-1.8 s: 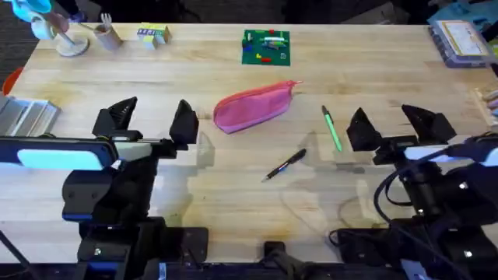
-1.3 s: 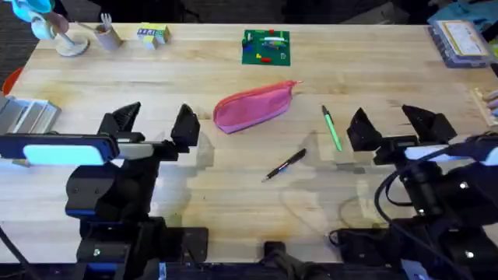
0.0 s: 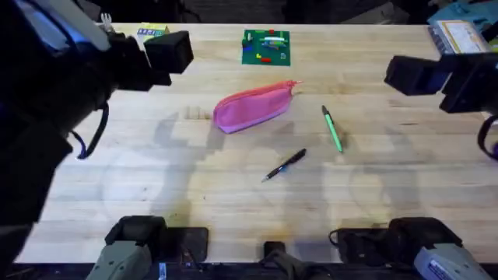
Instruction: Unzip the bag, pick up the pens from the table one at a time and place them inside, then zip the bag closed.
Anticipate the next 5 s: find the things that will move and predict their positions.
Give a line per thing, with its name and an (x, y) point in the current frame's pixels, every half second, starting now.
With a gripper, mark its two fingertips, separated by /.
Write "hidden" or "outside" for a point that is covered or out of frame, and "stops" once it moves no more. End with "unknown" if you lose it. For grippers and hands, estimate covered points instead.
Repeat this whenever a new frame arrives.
robot's left gripper: (124, 33)/(176, 34) (131, 37)/(182, 38) (171, 51)/(212, 80) (179, 53)/(211, 96) (183, 75)/(210, 112) (194, 89)/(216, 119) (209, 87)/(228, 113) (216, 94)/(233, 118) (221, 102)/(230, 114) (225, 107)/(225, 107) (225, 107)/(225, 107)
robot's right gripper: (395, 61)/(448, 60) (394, 59)/(447, 58) (394, 60)/(447, 58) (394, 60)/(447, 58) (396, 55)/(450, 53) (396, 55)/(450, 52) (396, 55)/(450, 52) (396, 55)/(450, 52) (396, 55)/(450, 52) (396, 55)/(450, 52) (383, 53)/(433, 49)

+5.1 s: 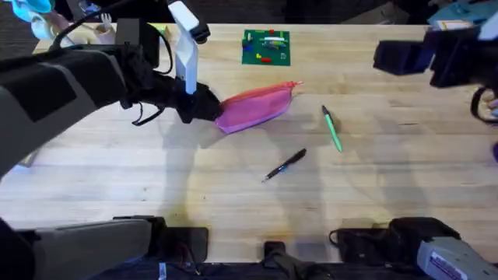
robot's right gripper: (380, 48)/(429, 45) (354, 47)/(393, 38) (344, 61)/(374, 24) (335, 71)/(356, 28) (335, 72)/(356, 28) (330, 81)/(344, 38) (319, 90)/(326, 49) (309, 96)/(310, 58) (295, 99)/(295, 64) (290, 97)/(289, 71) (288, 90)/(288, 82)

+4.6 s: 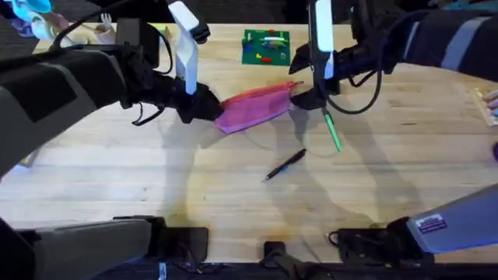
pink zippered pencil bag: (254, 107) (254, 107) (254, 107) (255, 105) (248, 105) (241, 106) (241, 109) (245, 112) (249, 115) stops
robot's left gripper: (225, 107)/(225, 107) (224, 107)/(225, 107) (224, 107)/(225, 107) (225, 107)/(225, 107) (222, 108)/(222, 109) (215, 109)/(215, 109) (213, 110)/(213, 110) (217, 108)/(217, 108) (222, 108)/(222, 108) stops
robot's right gripper: (289, 98)/(288, 74) (288, 88)/(288, 84) (288, 87)/(288, 86) (290, 80)/(290, 80) (277, 78)/(277, 77) (250, 91)/(250, 91) (240, 93)/(240, 93) (258, 93)/(253, 61) (284, 77)/(284, 29) (303, 84)/(309, 37) (310, 95)/(318, 52)

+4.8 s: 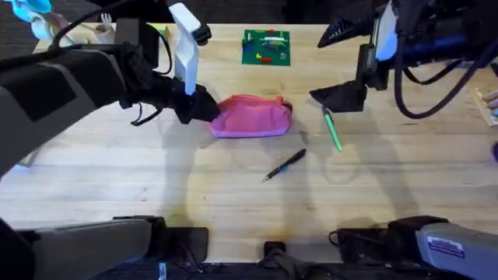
robot's right gripper: (309, 91)/(317, 47) (303, 74)/(323, 46) (301, 47)/(324, 63) (301, 43)/(324, 65) (301, 42)/(324, 66) (280, 61)/(314, 71) (284, 62)/(324, 66) (283, 67)/(321, 76) (278, 77)/(315, 85) (272, 90)/(306, 96) (266, 92)/(299, 97)

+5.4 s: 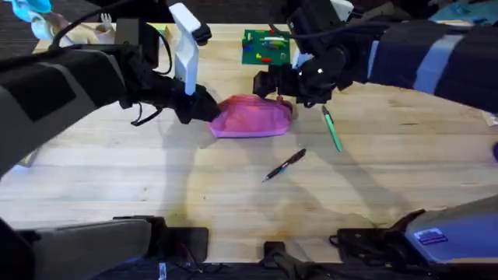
robot's right gripper: (264, 93)/(297, 98) (270, 96)/(289, 99) (277, 97)/(284, 98) (280, 97)/(280, 97) (277, 91)/(277, 91) (267, 90)/(267, 90) (252, 89)/(252, 89) (233, 90)/(233, 90) (229, 88)/(229, 88) (231, 95)/(231, 95) (220, 94)/(220, 94)

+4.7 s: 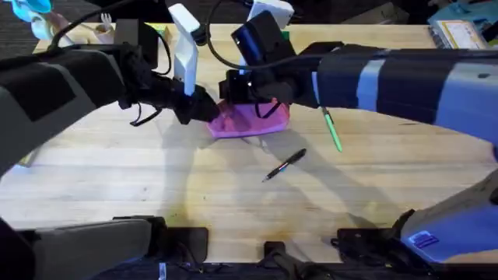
robot's left gripper: (222, 109)/(222, 109) (221, 110)/(221, 110) (221, 109)/(221, 109) (222, 109)/(222, 109) (222, 108)/(222, 109) (216, 97)/(233, 121) (200, 87)/(220, 112) (179, 80)/(205, 107) stops
robot's right gripper: (227, 93)/(227, 93) (220, 87)/(220, 87) (213, 87)/(230, 88) (236, 80)/(270, 83) (256, 91)/(289, 80) (261, 101)/(291, 84) (264, 94)/(292, 68) (273, 101)/(284, 59) (274, 103)/(283, 59) (279, 81)/(279, 81) (277, 87)/(277, 87)

